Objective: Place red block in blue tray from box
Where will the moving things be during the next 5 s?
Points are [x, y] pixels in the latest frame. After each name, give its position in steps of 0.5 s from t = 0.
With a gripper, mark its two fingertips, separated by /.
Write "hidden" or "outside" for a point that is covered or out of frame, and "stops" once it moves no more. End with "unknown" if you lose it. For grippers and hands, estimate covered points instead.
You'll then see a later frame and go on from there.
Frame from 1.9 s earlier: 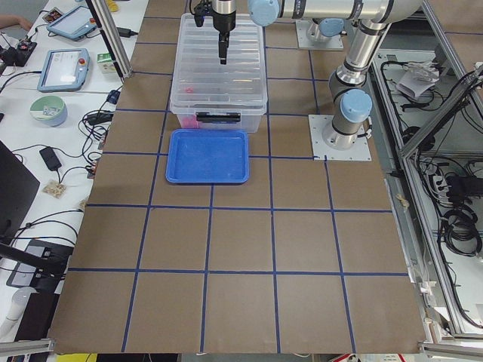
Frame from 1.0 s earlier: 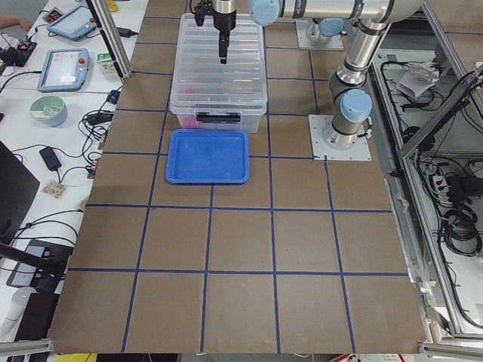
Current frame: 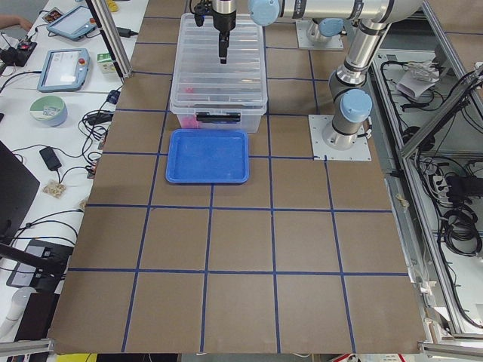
clear plastic box lid: [220, 60] [220, 46] [221, 38] [221, 30] stops
robot's left gripper: [224, 64]/[225, 48] [224, 64]/[225, 49] [225, 65]/[227, 49] [231, 78]/[235, 63] [234, 96]/[240, 82] [234, 110]/[240, 96] [232, 116]/[237, 102] [231, 120]/[236, 107] [231, 119]/[234, 113] [225, 107]/[227, 101] [214, 99]/[215, 93]
robot's right gripper: [222, 19]/[224, 9] [222, 11]/outside [222, 1]/outside outside outside outside outside outside outside outside outside

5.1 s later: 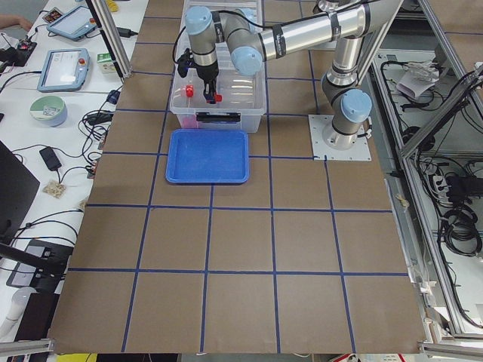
clear plastic box lid: [221, 30] [221, 30] [221, 30] [221, 33] [221, 39] [220, 45] [220, 52] [220, 59] stops
red block: [215, 97] [215, 121] [215, 145] [215, 158] stops
robot's left gripper: [213, 105]/[214, 99] [211, 146]/[212, 139] [212, 160]/[214, 153] [213, 165]/[214, 154] [207, 147]/[209, 128] [208, 98]/[211, 81] [221, 59]/[224, 45] [222, 60]/[224, 45] [228, 64]/[229, 49] stops
robot's right gripper: outside outside outside outside [228, 0]/outside [226, 7]/outside [225, 14]/[228, 5] [223, 14]/[226, 5] outside outside outside

